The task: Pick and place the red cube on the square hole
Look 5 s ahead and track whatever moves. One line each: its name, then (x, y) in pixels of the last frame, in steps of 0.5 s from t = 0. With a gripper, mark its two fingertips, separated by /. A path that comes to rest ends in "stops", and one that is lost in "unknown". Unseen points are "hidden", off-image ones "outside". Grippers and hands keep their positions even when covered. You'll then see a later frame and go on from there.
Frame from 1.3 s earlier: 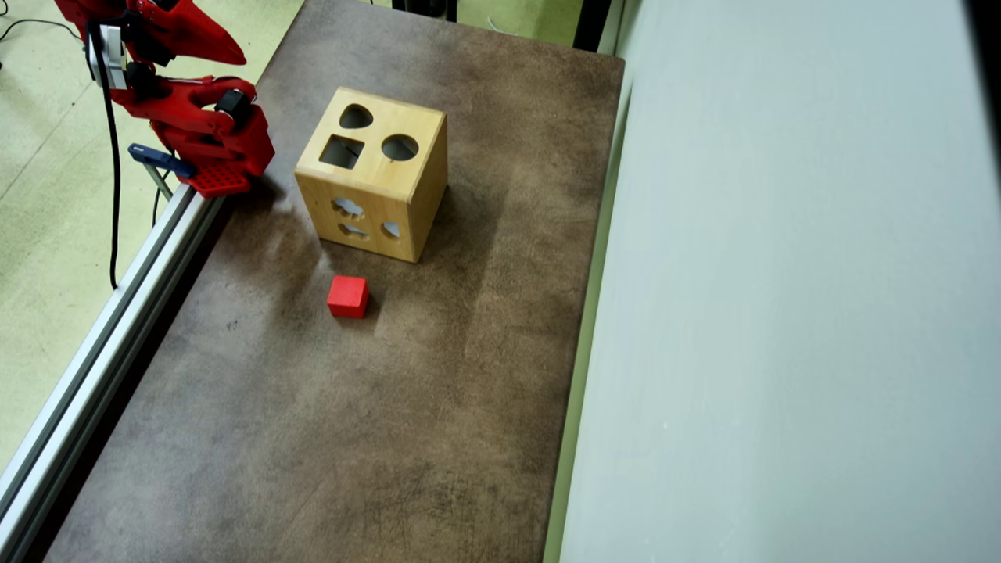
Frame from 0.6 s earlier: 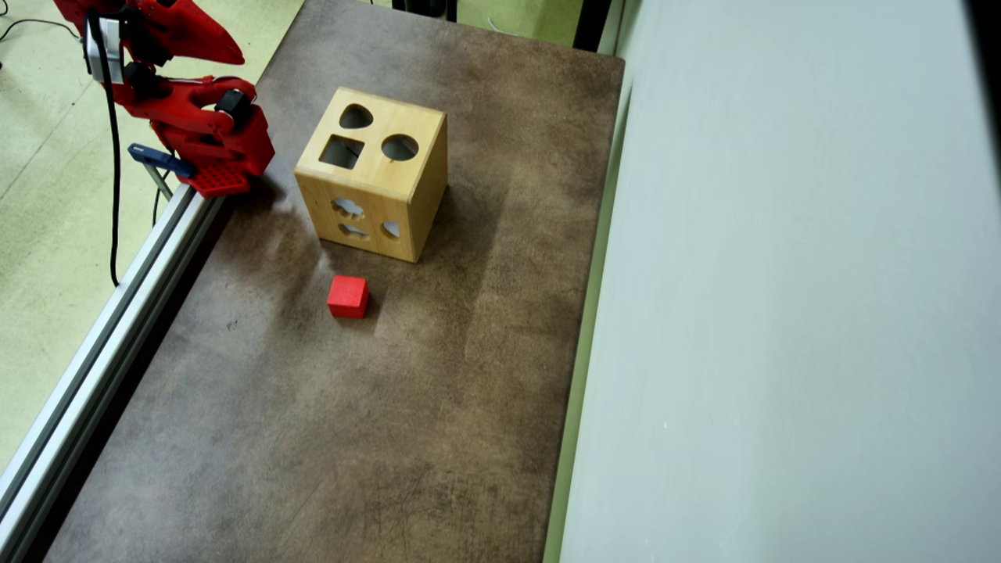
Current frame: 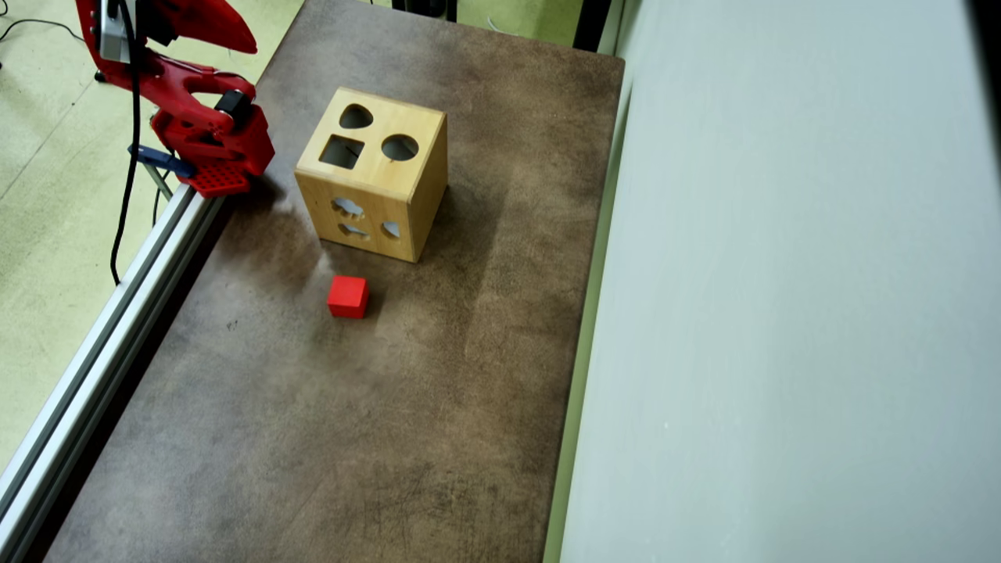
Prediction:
gripper: (263, 54)/(263, 54) (269, 72)/(269, 72) (312, 145)/(312, 145) (341, 206)/(341, 206) (310, 261)/(310, 261) (312, 276)/(312, 276) (312, 275)/(376, 283) (307, 267)/(384, 277) (309, 278)/(382, 291) (310, 282)/(380, 295) (322, 288)/(390, 298)

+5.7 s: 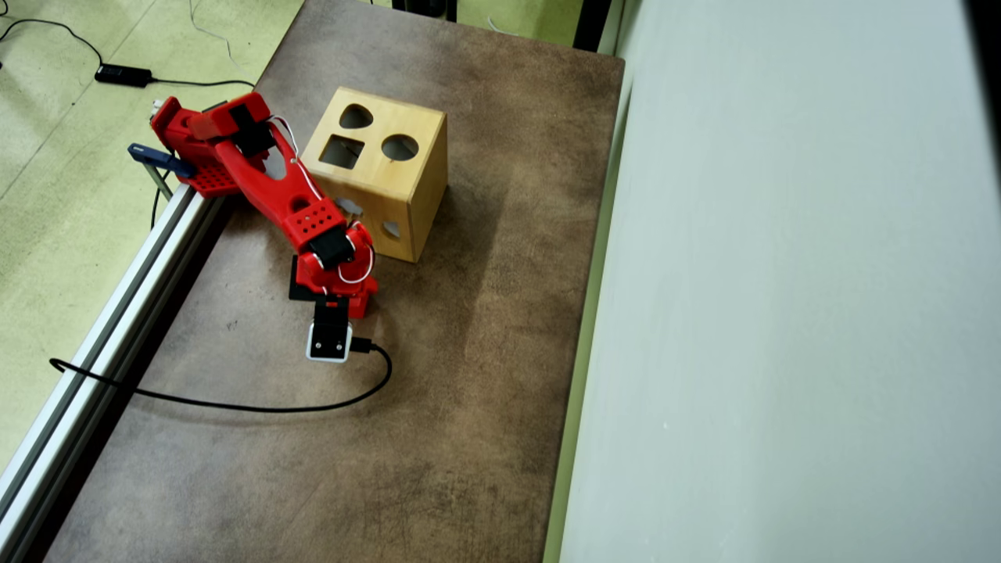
red cube: (349, 297) (349, 296) (349, 296) (349, 296) (349, 296) (349, 296) (349, 296) (347, 296) (338, 302) (332, 248) (359, 139)
gripper: (323, 290)/(358, 295) (324, 294)/(355, 298) (327, 298)/(358, 302) (328, 299)/(360, 303) (328, 298)/(360, 302) (328, 298)/(360, 302) (328, 298)/(359, 302) (328, 298)/(350, 301) (318, 303)/(341, 307) (293, 247)/(309, 251) (346, 121)/(366, 115)

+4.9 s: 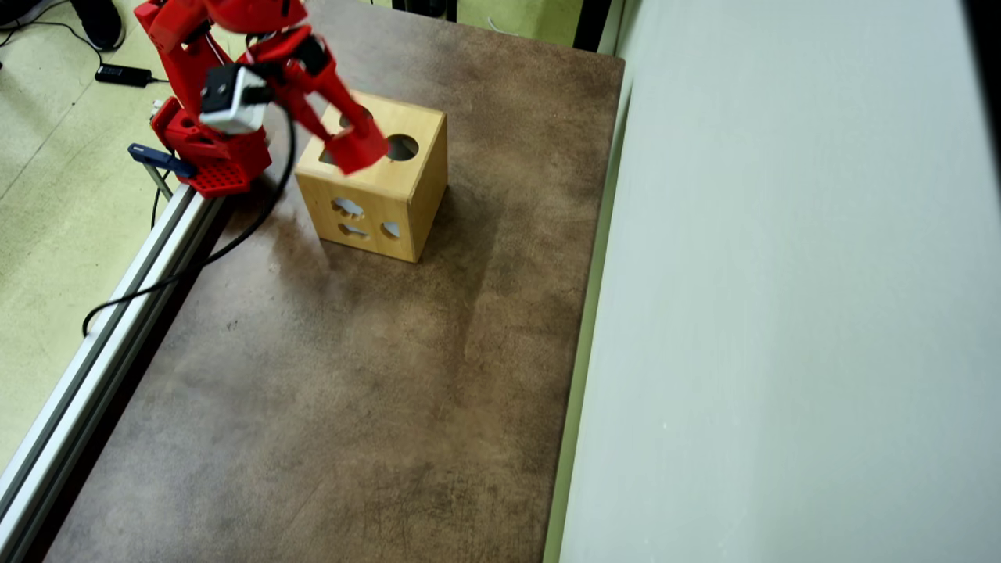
red cube: (357, 145) (369, 116) (356, 127) (343, 138) (337, 140) (336, 136) (335, 132) (335, 132) (335, 133) (336, 135) (339, 141)
gripper: (332, 144)/(352, 141) (347, 115)/(369, 110) (320, 124)/(341, 125) (316, 129)/(338, 131) (314, 131)/(335, 134) (314, 131)/(335, 134) (311, 124)/(332, 127) (311, 124)/(332, 127) (309, 127)/(329, 130) (309, 127)/(329, 129) (306, 121)/(347, 123)

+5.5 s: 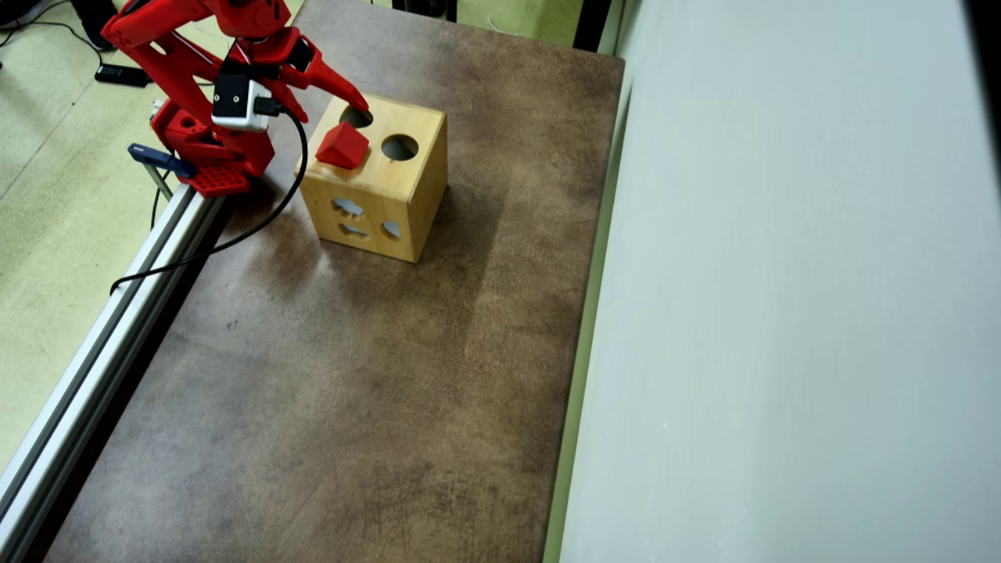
gripper: (306, 120)/(350, 123) (315, 130)/(361, 136) (335, 149)/(382, 158) (314, 119)/(361, 118) (294, 87)/(329, 67) (218, 25)/outside (215, 23)/outside (226, 33)/outside (229, 37)/(229, 36) stops

